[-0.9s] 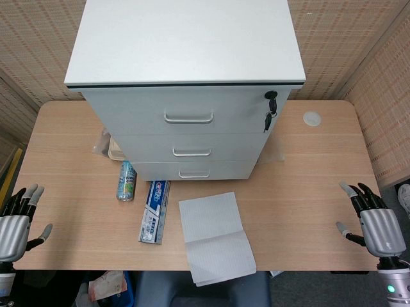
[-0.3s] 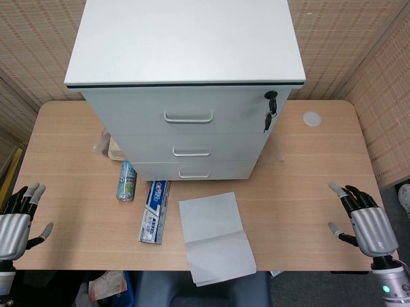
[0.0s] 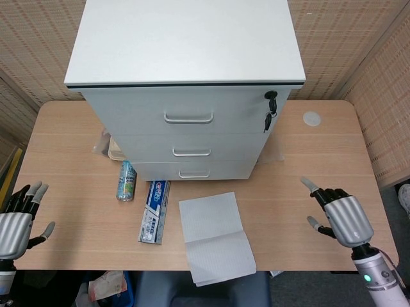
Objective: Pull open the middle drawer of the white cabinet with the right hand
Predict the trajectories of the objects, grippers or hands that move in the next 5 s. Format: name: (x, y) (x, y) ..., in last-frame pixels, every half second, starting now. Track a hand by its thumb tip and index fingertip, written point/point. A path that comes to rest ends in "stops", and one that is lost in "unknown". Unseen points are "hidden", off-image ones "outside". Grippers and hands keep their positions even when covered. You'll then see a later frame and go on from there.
white middle drawer: (190, 147) (190, 147) (190, 147) (190, 147) (190, 147) (190, 148) (191, 152) (192, 157) (192, 162) (192, 168) (192, 174)
right robot hand: (309, 217)/(302, 178) (269, 200)/(253, 170) (241, 189)/(219, 160) (227, 184)/(202, 154) (222, 179)/(202, 151) (221, 178)/(202, 152) (226, 184)/(206, 159) (228, 193)/(207, 168) (228, 206)/(206, 182) (227, 218)/(204, 195) (227, 229)/(203, 207)

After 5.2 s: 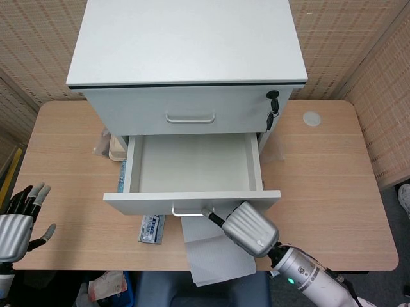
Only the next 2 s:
right robot hand: (227, 232)/(203, 210) (228, 237)/(197, 209) (225, 244)/(192, 217) (245, 255)/(231, 242) (305, 239)/(297, 224)

